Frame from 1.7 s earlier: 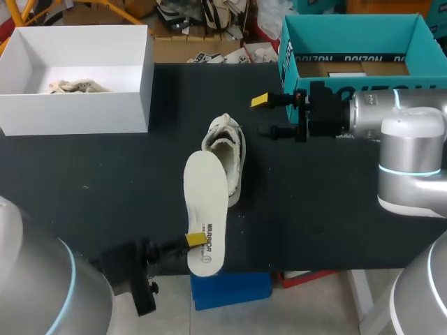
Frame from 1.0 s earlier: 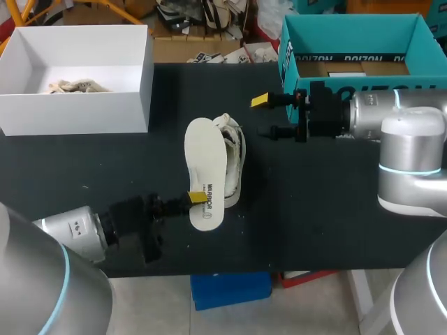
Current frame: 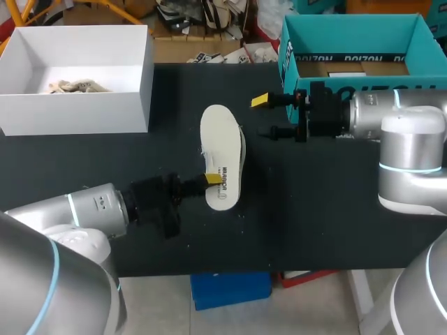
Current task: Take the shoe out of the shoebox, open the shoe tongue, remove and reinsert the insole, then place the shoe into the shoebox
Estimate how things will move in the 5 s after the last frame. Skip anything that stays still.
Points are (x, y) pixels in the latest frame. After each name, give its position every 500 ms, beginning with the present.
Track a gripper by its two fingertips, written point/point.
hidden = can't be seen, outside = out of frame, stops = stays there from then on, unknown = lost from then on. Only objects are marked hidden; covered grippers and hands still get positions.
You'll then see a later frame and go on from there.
robot's left gripper: (221, 180)/(220, 181) (222, 180)/(221, 181) (222, 180)/(221, 181) (222, 180)/(221, 181) (222, 180)/(221, 181) (220, 179)/(219, 182) (210, 173)/(194, 189) (196, 180)/(168, 190) (204, 179)/(170, 194) (223, 176)/(183, 188) (237, 175)/(195, 182)
robot's right gripper: (251, 105)/(255, 129) (245, 128)/(248, 149) (237, 129)/(241, 149) (225, 132)/(230, 147) (222, 142)/(225, 151) (223, 148)/(224, 149) stops

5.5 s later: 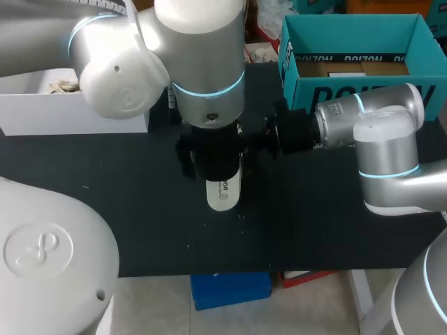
robot's left gripper: (243, 174)/(200, 178) (242, 153)/(201, 158) (232, 124)/(193, 129) (229, 105)/(192, 111) (234, 101)/(198, 106) (238, 123)/(199, 127) (232, 155)/(192, 160) (235, 178)/(193, 184) (218, 169)/(181, 182) (191, 172)/(165, 186) (175, 166)/(169, 186)

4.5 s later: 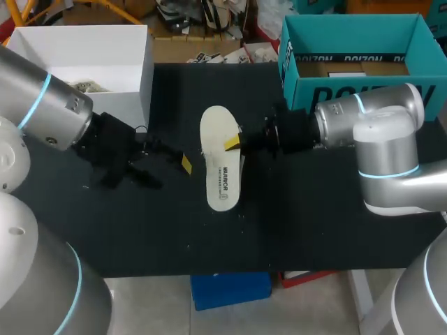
white insole: (221, 157) (221, 157) (221, 157) (221, 157) (221, 157) (221, 157) (221, 157) (222, 157) (222, 158) (223, 158) (206, 180)
robot's left gripper: (191, 172)/(165, 186) (175, 166)/(169, 186) (165, 168)/(173, 190) (168, 169)/(175, 191) (182, 166)/(187, 188) (198, 155)/(203, 175) (214, 146)/(216, 160) (221, 149)/(221, 154) (222, 150)/(222, 152) (224, 150)/(224, 151) (208, 171)/(208, 173)
robot's right gripper: (223, 148)/(224, 148) (223, 148)/(224, 148) (223, 148)/(224, 148) (223, 148)/(224, 148) (224, 148)/(224, 148) (223, 148)/(224, 148) (223, 148)/(224, 148) (224, 148)/(224, 148) (224, 148)/(224, 149) (226, 146)/(227, 150) (245, 148)/(256, 169)

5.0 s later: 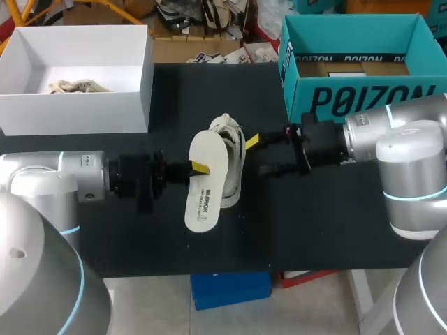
white insole: (206, 180) (183, 200) (173, 211) (179, 211) (191, 204) (203, 194) (213, 186) (218, 179) (219, 174) stops
robot's left gripper: (208, 171)/(208, 173) (184, 192)/(183, 194) (176, 204)/(175, 206) (184, 210)/(183, 211) (196, 196)/(195, 197) (211, 189)/(210, 191) (220, 182)/(219, 184) (221, 175)/(220, 177) (221, 169)/(220, 171) (225, 165)/(221, 170) (227, 166)/(218, 177)
robot's right gripper: (245, 148)/(256, 169) (271, 157)/(286, 182) (288, 163)/(305, 189) stops

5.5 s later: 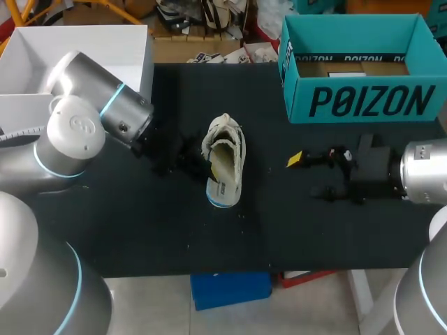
white insole: (223, 173) (222, 170) (223, 167) (224, 165) (223, 163) (224, 163) (224, 163) (225, 162) (225, 160) stops
robot's left gripper: (219, 181)/(217, 182) (218, 177)/(217, 178) (220, 173)/(219, 174) (221, 171)/(220, 172) (221, 167)/(220, 168) (227, 166)/(219, 175) (223, 178)/(219, 183) (221, 179)/(219, 181) (221, 176)/(220, 177) (222, 174)/(221, 175) (223, 172)/(221, 173)

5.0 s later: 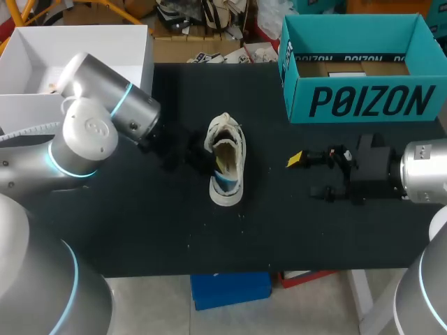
robot's left gripper: (223, 172)/(221, 173) (226, 181)/(223, 183) (226, 167)/(215, 176) (215, 172)/(215, 172) (216, 179)/(216, 179) (220, 183)/(220, 183) (225, 188)/(225, 188) (230, 187)/(230, 187) (227, 166)/(227, 166) (194, 139)/(194, 139) (171, 128)/(171, 128)

